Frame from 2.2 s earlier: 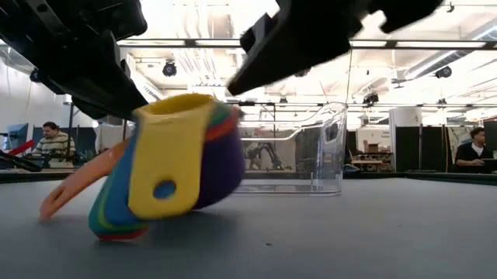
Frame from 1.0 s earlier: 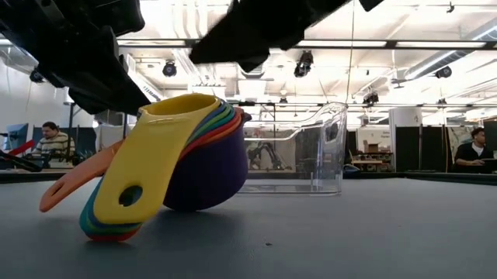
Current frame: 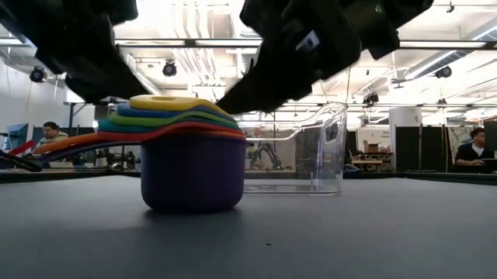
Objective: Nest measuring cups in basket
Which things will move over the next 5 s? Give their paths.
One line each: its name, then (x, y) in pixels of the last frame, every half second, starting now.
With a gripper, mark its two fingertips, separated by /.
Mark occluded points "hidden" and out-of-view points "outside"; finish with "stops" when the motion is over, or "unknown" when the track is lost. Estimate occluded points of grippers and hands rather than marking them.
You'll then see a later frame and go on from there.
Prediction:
robot's left gripper: (150, 98)/(150, 98) (139, 116)/(139, 116) (124, 146)/(124, 146) (120, 173)/(120, 173) (135, 152)/(135, 152) (131, 152)/(131, 152) (110, 127)/(110, 127) (107, 94)/(107, 94) (112, 68)/(112, 68) (103, 86)/(88, 67) (109, 125)/(117, 108)
robot's right gripper: (221, 100)/(221, 102) (257, 52)/(256, 53) (238, 107)/(238, 107) (195, 123)/(195, 123) (181, 142)/(180, 142) (173, 139)/(173, 139) (198, 107)/(198, 107) (207, 54)/(207, 54) outside outside outside

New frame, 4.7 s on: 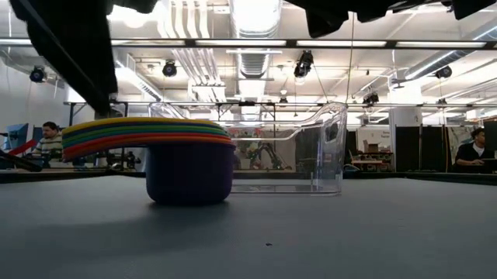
stack of colorful measuring cups: (171, 155) (171, 155) (173, 156) (176, 156) (176, 122) (173, 41) (226, 55) (245, 99) (246, 148) (251, 159) (252, 160)
clear plastic basket: (248, 152) (248, 152) (248, 152) (248, 152) (247, 152) (247, 152) (247, 152) (247, 152) (231, 151) (225, 151) (224, 151)
robot's left gripper: (105, 112)/(109, 92) (112, 135)/(123, 116) (110, 165)/(123, 154) (114, 186)/(119, 185) (119, 176)/(120, 174) (108, 61)/(103, 47) (187, 83)/(184, 80) (213, 123)/(210, 121) (217, 164)/(214, 164) (225, 163)/(220, 162) (218, 108)/(212, 96)

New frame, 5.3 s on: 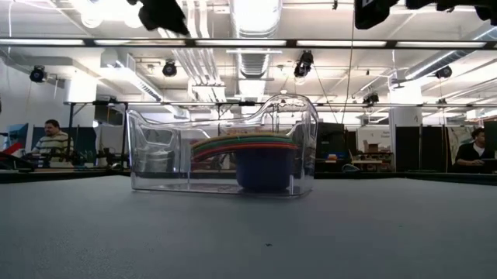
robot's left gripper: (189, 40)/(185, 27) outside (93, 17)/(93, 17) (105, 37)/(105, 37) (113, 59)/(113, 59) (114, 63)/(114, 63) stops
robot's right gripper: outside outside (361, 33)/(361, 33) (380, 64)/(380, 64) (380, 70)/(380, 70) (374, 73)/(374, 73) stops

